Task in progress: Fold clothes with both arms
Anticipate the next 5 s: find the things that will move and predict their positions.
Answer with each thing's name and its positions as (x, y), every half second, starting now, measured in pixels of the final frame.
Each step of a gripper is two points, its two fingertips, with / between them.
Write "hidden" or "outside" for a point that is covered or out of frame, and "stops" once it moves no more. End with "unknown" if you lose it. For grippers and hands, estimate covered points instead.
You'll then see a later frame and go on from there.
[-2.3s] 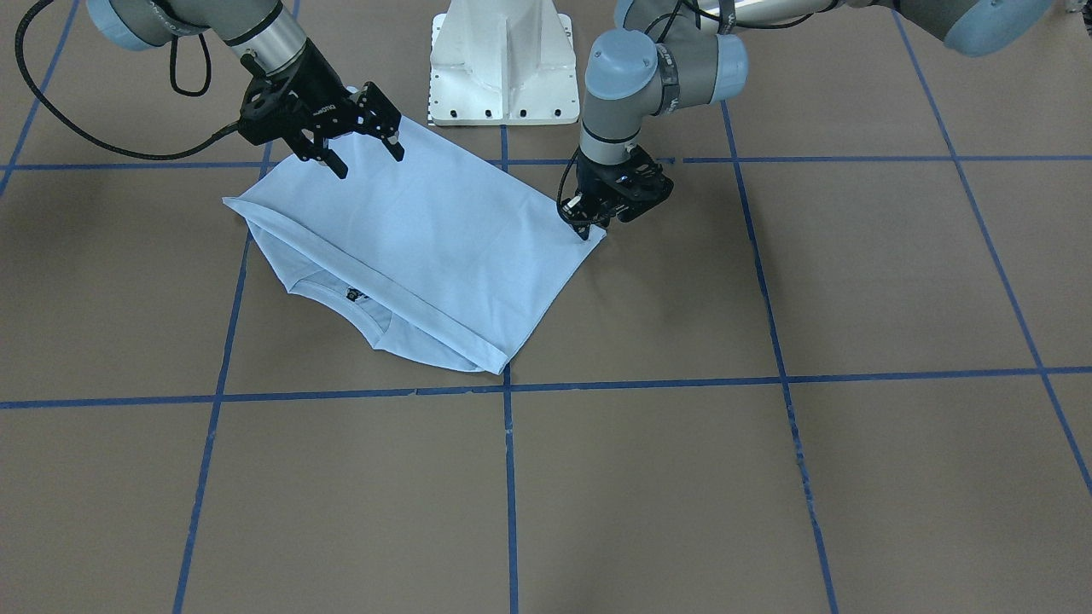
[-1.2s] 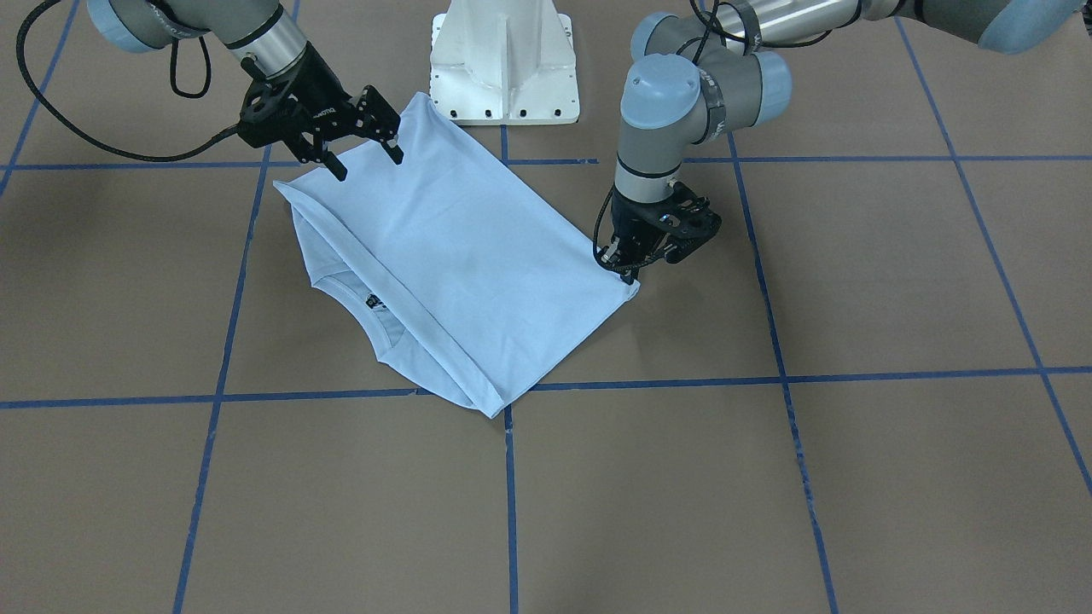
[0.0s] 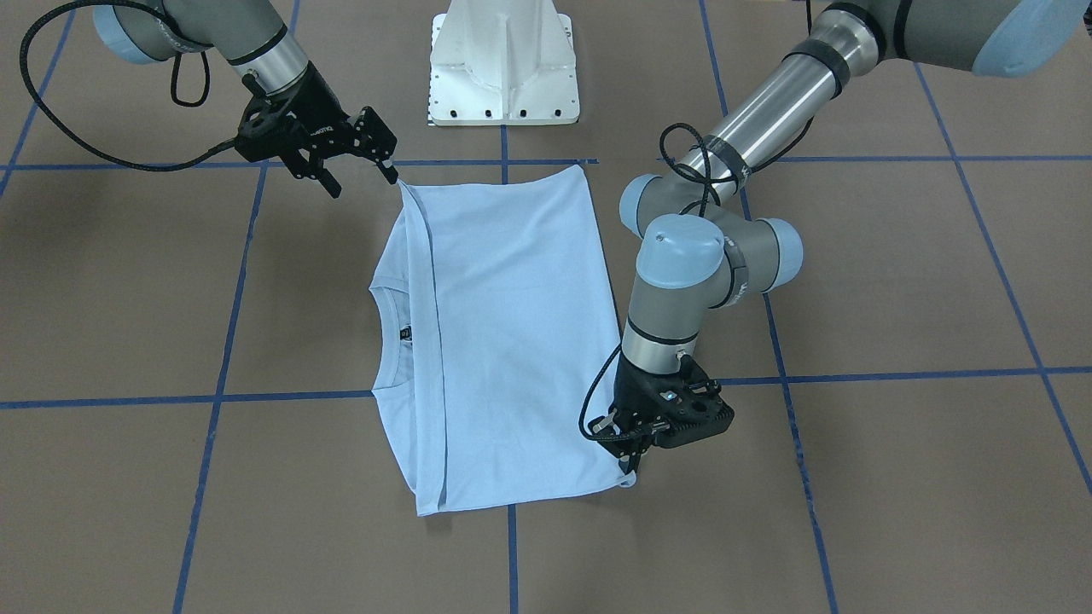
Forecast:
robot's left gripper: (626, 471)/(626, 471) (635, 497)/(627, 498) (671, 476)/(623, 487) (691, 376)/(630, 386) (683, 299)/(621, 303) (679, 291)/(617, 294) (669, 286)/(609, 289) (657, 279)/(599, 283) stops
robot's right gripper: (394, 183)/(342, 195) (395, 185)/(343, 197) (428, 195)/(373, 208) (440, 209)/(381, 220) (446, 224)/(389, 235) (442, 222)/(388, 232) (433, 224)/(379, 233) (408, 232)/(352, 241) (371, 236)/(313, 244) (397, 274)/(336, 285) (425, 312)/(365, 322)

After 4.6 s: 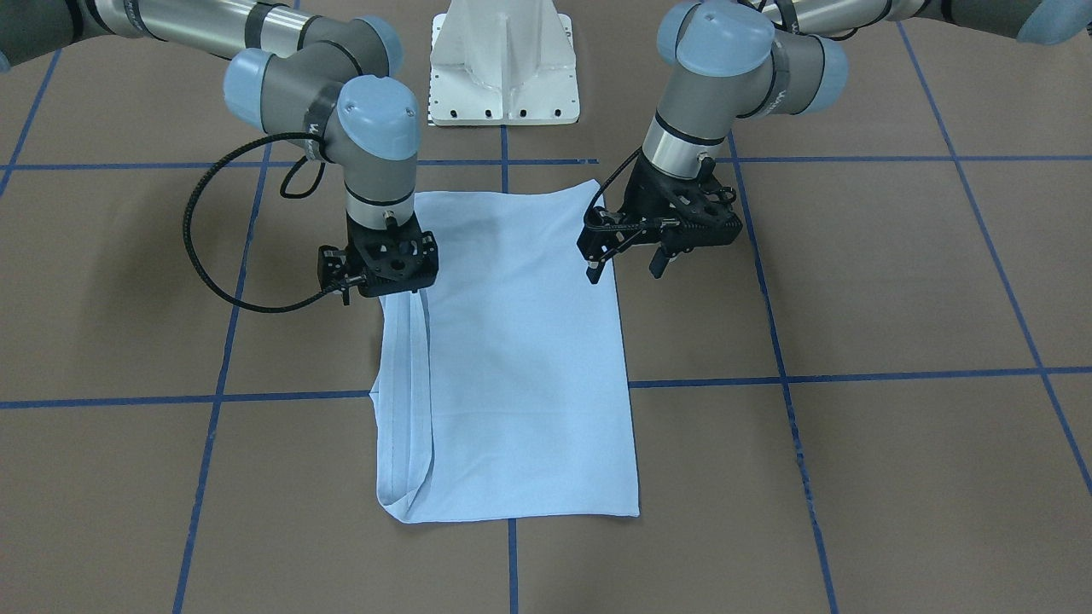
robot's left gripper: (651, 276)/(593, 281) (651, 277)/(593, 281) (651, 277)/(593, 281) (650, 277)/(592, 281) (649, 276)/(590, 280) (647, 276)/(589, 279) (644, 274)/(586, 278) (633, 260)/(577, 265) (606, 213)/(562, 231) (614, 188)/(579, 213) (610, 181)/(579, 204)
robot's right gripper: (409, 289)/(348, 300) (425, 315)/(365, 325) (424, 316)/(365, 326) (427, 315)/(368, 325) (422, 315)/(364, 325) (395, 329)/(334, 341) (369, 341)/(306, 353) (379, 323)/(311, 338) (388, 255)/(320, 268) (401, 232)/(335, 242) (403, 230)/(337, 241)

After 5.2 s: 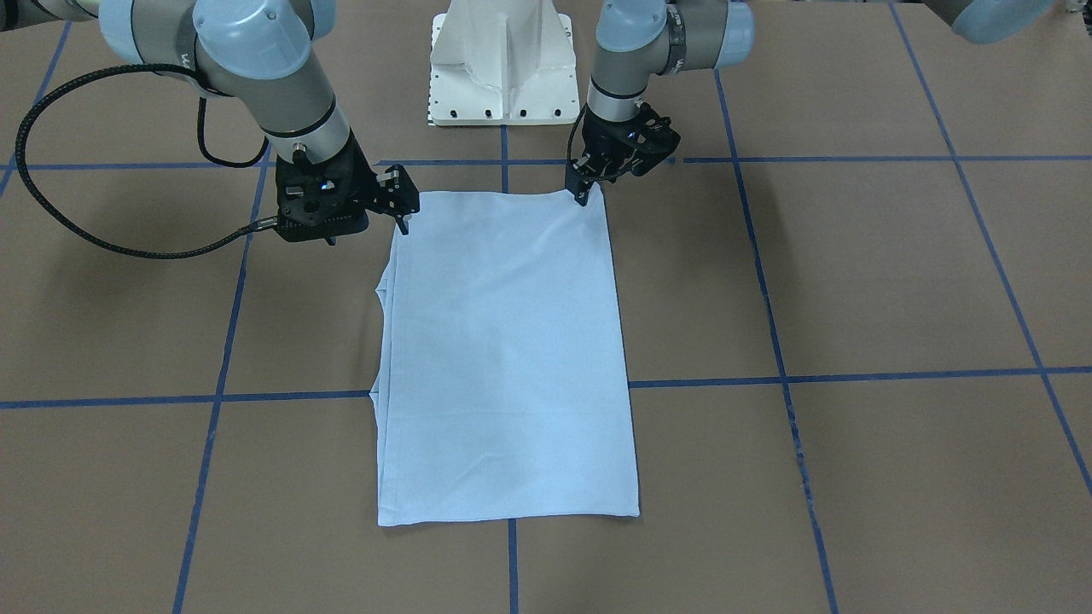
robot's left gripper: (609, 182)/(580, 204) (597, 192)/(588, 199) (591, 192)/(590, 192) (583, 173)/(582, 174) stops
robot's right gripper: (403, 231)/(337, 241) (402, 231)/(336, 241) (401, 231)/(335, 241) (422, 216)/(359, 218) (451, 192)/(396, 180) (445, 190)/(398, 170) (440, 195)/(394, 174) (439, 201)/(393, 180) (437, 204)/(392, 183) (436, 205)/(391, 183) (437, 205)/(401, 188)

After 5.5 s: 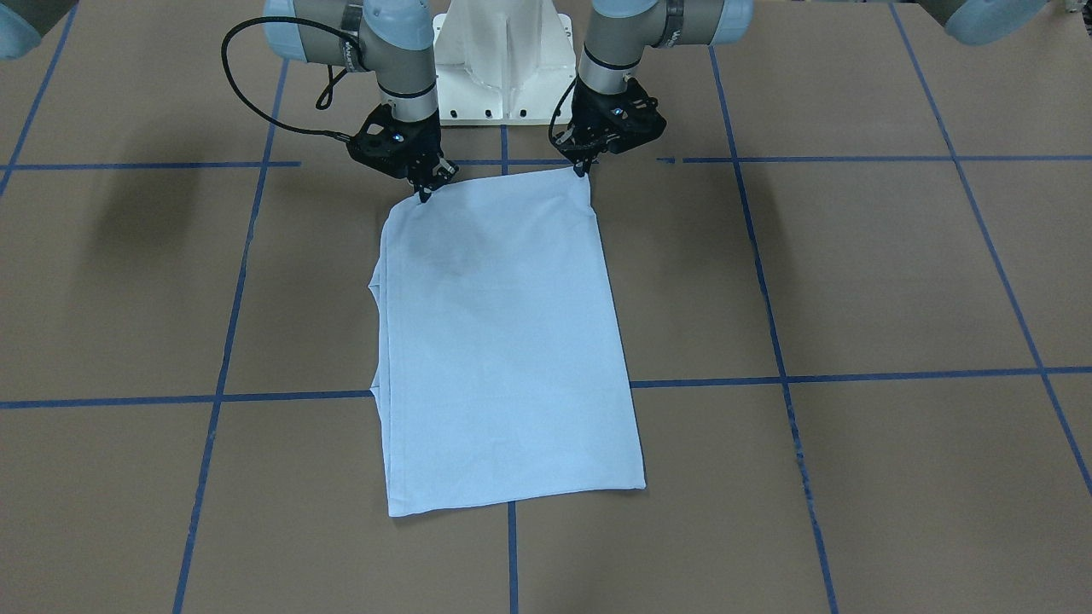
light blue t-shirt: (503, 343) (506, 323) (508, 303) (512, 258) (512, 260) (513, 284) (514, 305) (514, 310) stops
robot's left gripper: (580, 175)/(580, 175) (581, 172)/(579, 172) (583, 131)/(582, 132) (592, 82)/(591, 83) (591, 123)/(589, 123) (597, 200)/(595, 201) (610, 239)/(609, 240) (623, 327)/(621, 328) (668, 393)/(638, 406) (735, 398)/(678, 414) (975, 411)/(903, 414)
robot's right gripper: (424, 200)/(422, 199) (435, 194)/(433, 193) (447, 150)/(445, 149) (449, 99)/(447, 99) (451, 151)/(449, 151) (446, 222)/(444, 222) (446, 260)/(444, 259) (455, 349)/(452, 348) (437, 428)/(398, 406) (360, 459)/(303, 434) (130, 478)/(56, 475)

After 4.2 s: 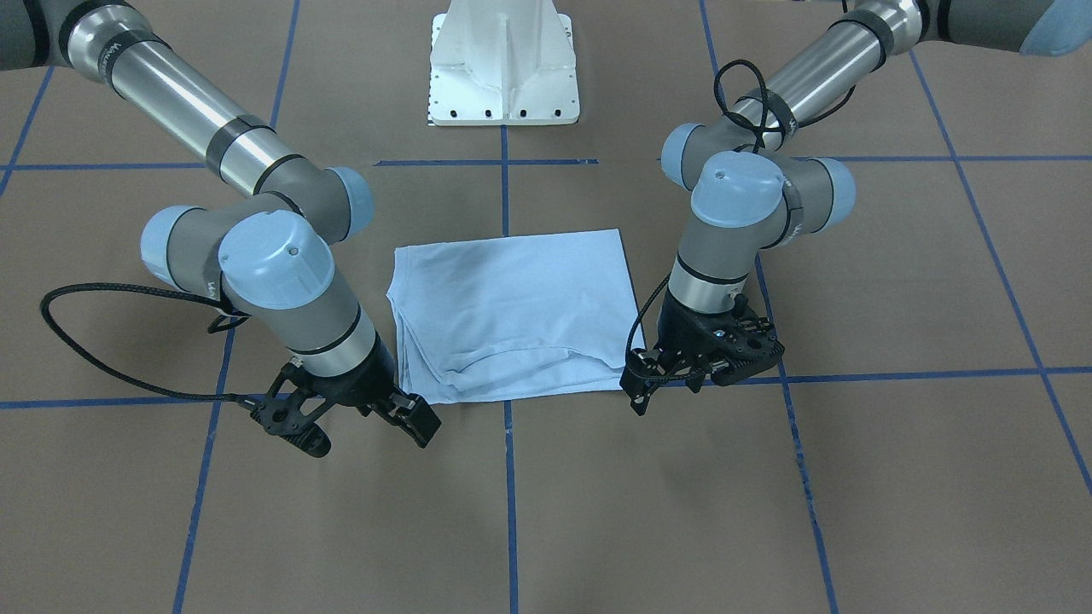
robot's left gripper: (688, 393)/(639, 411) (807, 405)/(745, 416) outside/(1019, 402) outside outside outside outside outside outside stops
robot's right gripper: (424, 439)/(374, 412) (280, 473)/(218, 455) (17, 462)/outside outside outside outside outside outside stops

